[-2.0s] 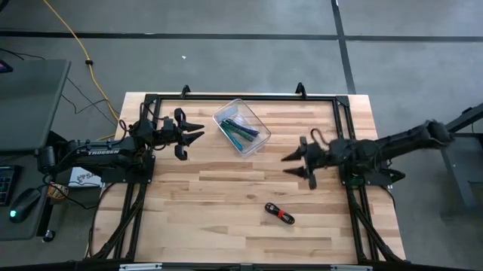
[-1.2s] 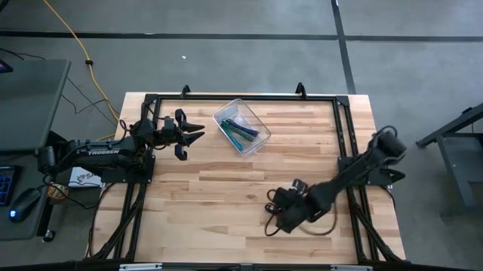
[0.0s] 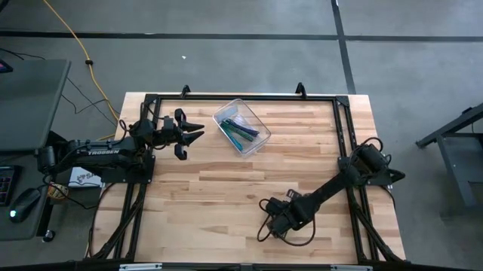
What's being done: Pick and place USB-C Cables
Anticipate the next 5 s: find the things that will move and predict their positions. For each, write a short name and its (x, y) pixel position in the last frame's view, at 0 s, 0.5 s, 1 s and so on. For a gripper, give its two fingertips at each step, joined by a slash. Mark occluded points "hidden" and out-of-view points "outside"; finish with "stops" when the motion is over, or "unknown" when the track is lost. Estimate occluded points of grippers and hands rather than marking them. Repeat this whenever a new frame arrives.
black coiled cable with red tie: (280, 213) (292, 191) (281, 175) (271, 160) (270, 161) (270, 157) (263, 149) (255, 140) (248, 132) (244, 126) (244, 126)
robot's right gripper: (280, 215)/(281, 212) (289, 191)/(289, 190) (271, 168)/(271, 167) (268, 162)/(268, 161) (268, 163)/(267, 162) (267, 161)/(267, 160) (264, 156)/(264, 155) (234, 130)/(234, 129) (238, 123)/(239, 122) (241, 125)/(243, 122) (240, 127)/(244, 121)

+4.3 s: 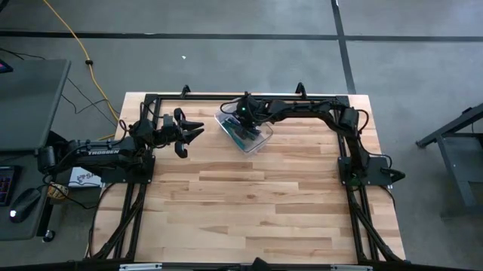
robot's left gripper: (203, 125)/(204, 129) (203, 125)/(204, 129) (203, 125)/(204, 129) (203, 124)/(204, 129) (203, 124)/(204, 128) (203, 124)/(204, 128) (203, 124)/(204, 128) (203, 123)/(204, 127) (201, 132)/(201, 133) (199, 142)/(199, 142) (193, 146)/(193, 146)
robot's right gripper: (242, 124)/(242, 123) (240, 126)/(244, 122) (241, 127)/(246, 121) (251, 125)/(255, 117) (272, 134)/(273, 124) (275, 135)/(276, 125) stops

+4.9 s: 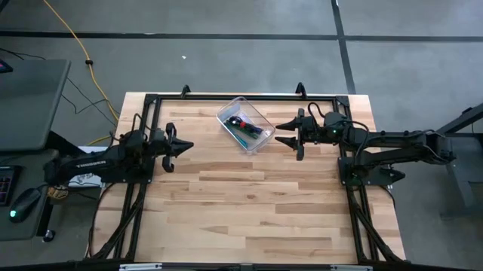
robot's right gripper: (275, 137)/(276, 128) (275, 138)/(276, 128) (275, 138)/(276, 129) (290, 140)/(290, 140) (299, 149)/(299, 149) stops

